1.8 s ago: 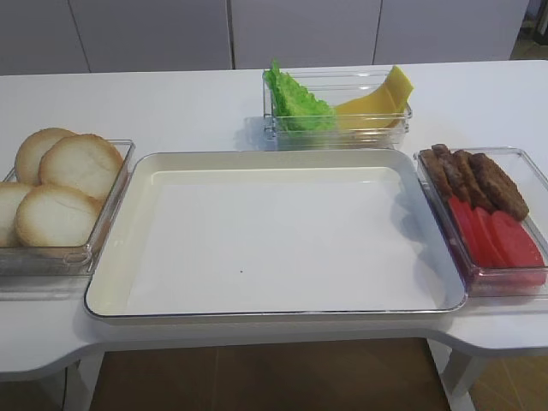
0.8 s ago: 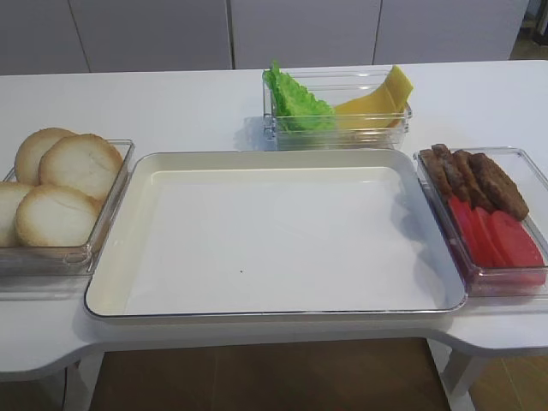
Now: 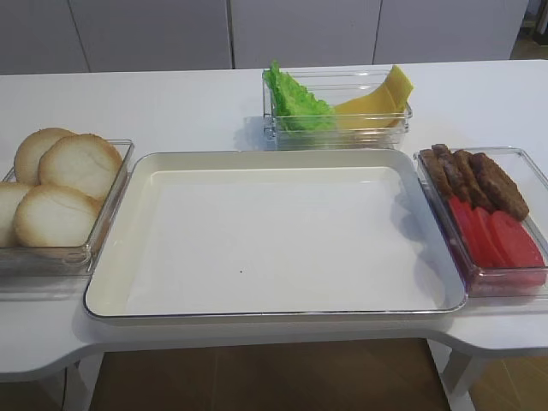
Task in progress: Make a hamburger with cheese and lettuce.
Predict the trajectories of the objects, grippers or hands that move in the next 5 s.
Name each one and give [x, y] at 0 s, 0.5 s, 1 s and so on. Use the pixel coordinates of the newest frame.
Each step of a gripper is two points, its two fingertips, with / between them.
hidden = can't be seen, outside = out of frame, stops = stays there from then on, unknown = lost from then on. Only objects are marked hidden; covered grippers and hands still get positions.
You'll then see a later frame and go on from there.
robot's left gripper: outside outside outside/[17, 107] [15, 127]/[46, 133] [17, 128]/[44, 133] [34, 134]/[58, 138] [36, 131]/[58, 135] [37, 117]/[59, 121] [39, 123]/[60, 127] [44, 134]/[59, 137] [47, 137]/[54, 138]

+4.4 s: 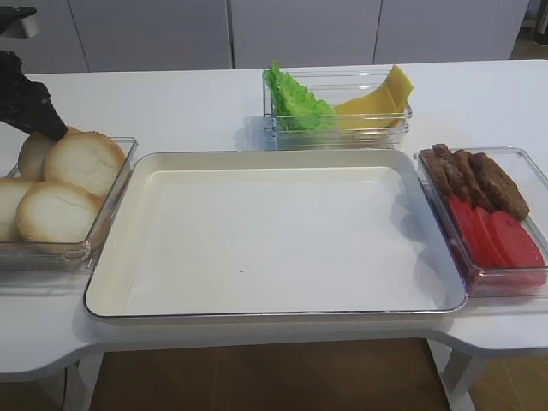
bottom bun slice: [55, 158] [56, 156] [57, 154] [54, 146] [45, 128] [37, 103] [72, 94] [132, 96] [193, 98] [249, 130] [302, 181]
robot's left gripper: [43, 133]/[61, 137] [47, 136]/[55, 138] [47, 135]/[53, 136] [36, 120]/[42, 121] [20, 98]/[26, 99] [6, 71]/[11, 72] outside/[4, 43] [55, 33]/[60, 33] [149, 50]/[153, 50] [244, 97]/[248, 96] [278, 151]/[282, 151]

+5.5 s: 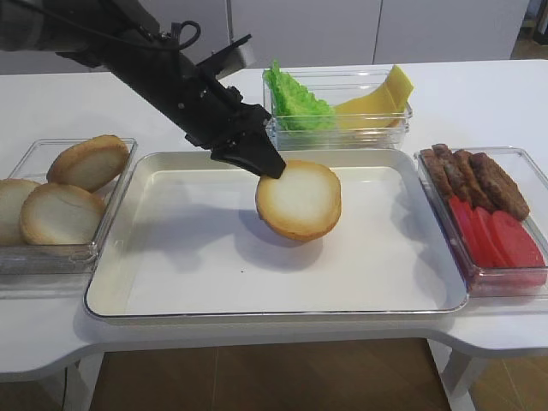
bottom bun slice: [298, 200] [293, 211] [291, 215] [290, 218] stops
robot's left gripper: [276, 171]/[280, 171] [272, 185]/[276, 185] [269, 186]/[273, 186] [269, 195]/[273, 194] [261, 195]/[281, 194] [247, 159]/[270, 160] [113, 107]/[145, 118] [23, 75]/[63, 86] outside outside outside

